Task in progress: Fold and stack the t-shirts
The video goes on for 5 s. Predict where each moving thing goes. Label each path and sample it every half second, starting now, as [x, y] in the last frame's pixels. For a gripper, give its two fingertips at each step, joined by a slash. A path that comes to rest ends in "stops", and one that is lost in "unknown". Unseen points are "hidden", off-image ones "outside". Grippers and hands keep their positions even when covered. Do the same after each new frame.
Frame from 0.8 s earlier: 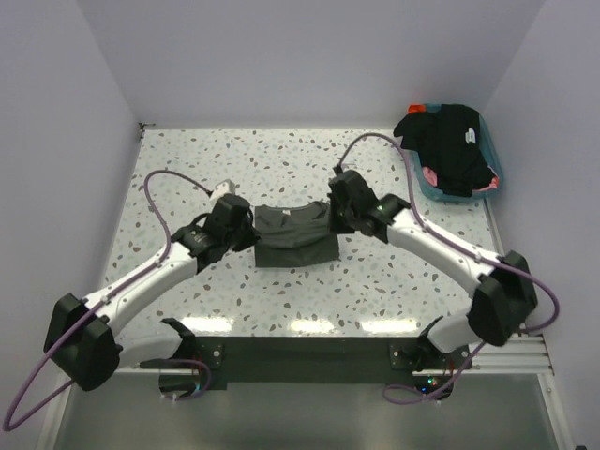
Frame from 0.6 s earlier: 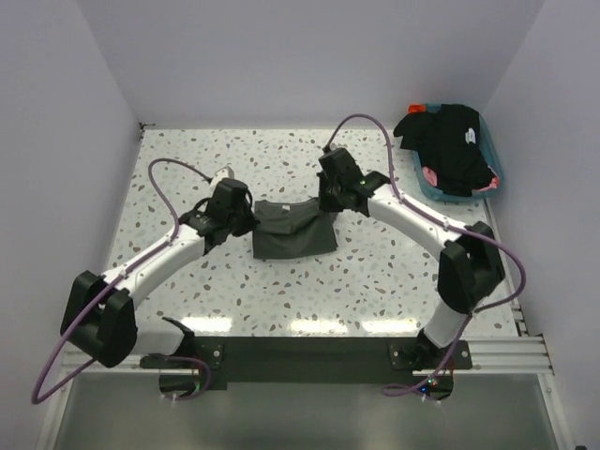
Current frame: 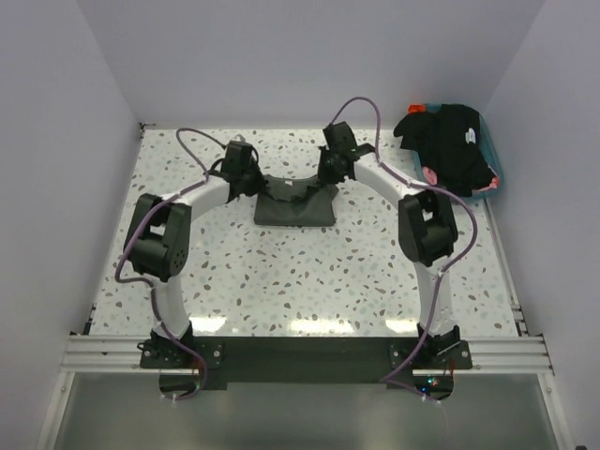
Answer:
dark grey t-shirt: [295, 202] [300, 199] [305, 196] [305, 196] [306, 220] [307, 246] [307, 245] [309, 240] [312, 238] [312, 238] [317, 233]
robot's left gripper: [268, 185]/[268, 185] [263, 182]/[265, 180] [256, 171]/[262, 167] [295, 188]/[295, 188] [296, 223]/[296, 223] [281, 245]/[281, 245] [277, 224]/[277, 224] [275, 218]/[275, 218] [273, 201]/[278, 200] [301, 233]/[310, 233] [311, 246]/[318, 246]
robot's right gripper: [319, 181]/[319, 181] [331, 186]/[331, 186] [330, 180]/[344, 185] [310, 183]/[325, 185] [310, 216]/[322, 217] [312, 246]/[326, 245] [307, 229]/[321, 229] [320, 215]/[334, 217] [319, 213]/[335, 216] [329, 202]/[351, 205] [338, 223]/[359, 225]

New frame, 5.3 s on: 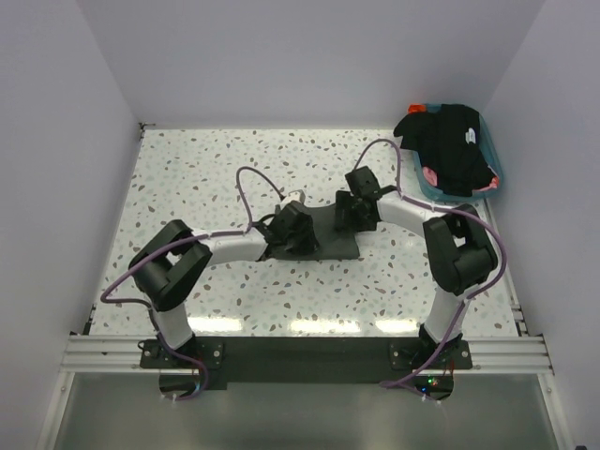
dark grey t-shirt: [318, 232] [302, 233] [302, 233] [278, 229] [234, 232] [161, 253] [145, 264] stops
robot's left gripper: [309, 245]/[317, 244] [250, 229]/[271, 223] [257, 223]/[277, 225] [276, 223]/[276, 223] [189, 242]/[189, 242] [129, 283]/[129, 283] [116, 294]/[116, 294] [118, 306]/[115, 274] [126, 247]/[139, 216] [261, 223]/[293, 219] [275, 225]/[307, 229]
robot's right gripper: [337, 227]/[358, 229] [333, 228]/[354, 229] [329, 228]/[350, 230] [329, 221]/[350, 222] [329, 220]/[350, 221] [326, 222]/[348, 224] [320, 227]/[341, 227] [321, 229]/[342, 229] [321, 229]/[343, 229] [330, 215]/[356, 215] [343, 216]/[371, 217]

